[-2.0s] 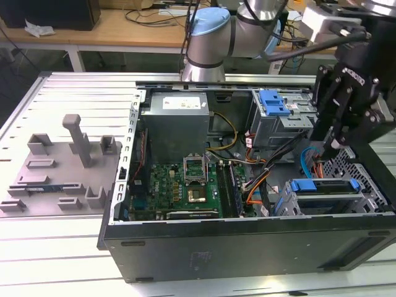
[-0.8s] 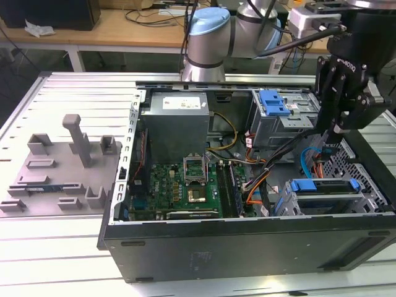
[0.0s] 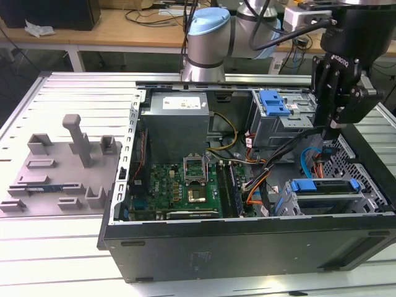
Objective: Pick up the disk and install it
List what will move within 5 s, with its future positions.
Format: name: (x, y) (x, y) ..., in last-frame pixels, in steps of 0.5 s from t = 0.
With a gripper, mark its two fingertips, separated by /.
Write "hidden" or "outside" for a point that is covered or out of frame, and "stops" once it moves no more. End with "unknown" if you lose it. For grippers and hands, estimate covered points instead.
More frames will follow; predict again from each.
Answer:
gripper: (320, 125)/(329, 137) (320, 125)/(331, 136) (323, 127)/(335, 137) (333, 127)/(345, 137) (335, 130)/(345, 140) (340, 131)/(351, 140) (338, 133)/(349, 142) (336, 136)/(346, 145) (332, 137)/(342, 146) (329, 138)/(339, 147) (329, 142)/(338, 150)

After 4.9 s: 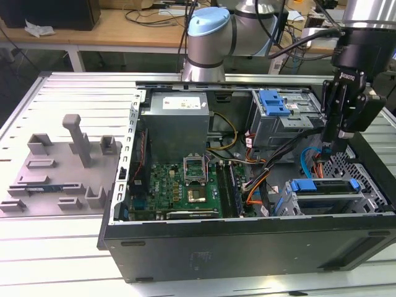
gripper: (329, 141)/(338, 149) (329, 144)/(338, 152) (329, 147)/(336, 153) (330, 148)/(337, 154) (329, 147)/(336, 153) (329, 147)/(336, 152) (331, 148)/(335, 152) (331, 148)/(335, 152) (330, 148)/(335, 152) (331, 149)/(333, 150) (332, 151)/(334, 152)

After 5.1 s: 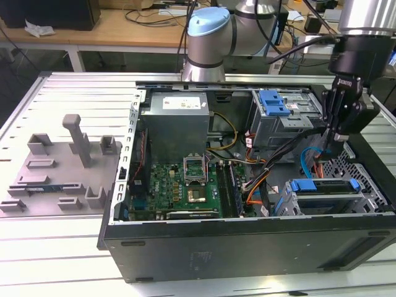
black SATA power connector: (324, 158) (327, 158) (329, 158) (333, 160) (336, 163) (337, 165) (338, 166) (339, 170) stops
gripper: (332, 151)/(334, 153) (336, 153)/(337, 155) (336, 154)/(338, 156) (339, 157)/(340, 159) (341, 161)/(343, 163) (343, 161)/(345, 164) (344, 164)/(346, 167) (343, 165)/(345, 168) (344, 168)/(346, 171) stops

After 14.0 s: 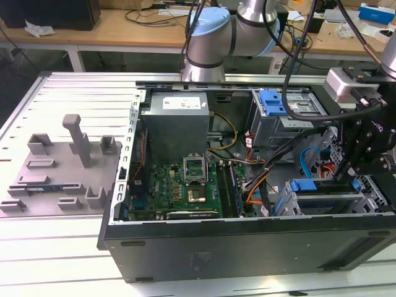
gripper: (342, 176)/(344, 179) (342, 176)/(344, 179) (341, 178)/(343, 181) (340, 177)/(343, 181) (343, 167)/(347, 173) (347, 157)/(351, 164) (347, 156)/(352, 163) (347, 156)/(352, 163) (347, 156)/(351, 162) (344, 149)/(349, 155) (343, 143)/(348, 148)

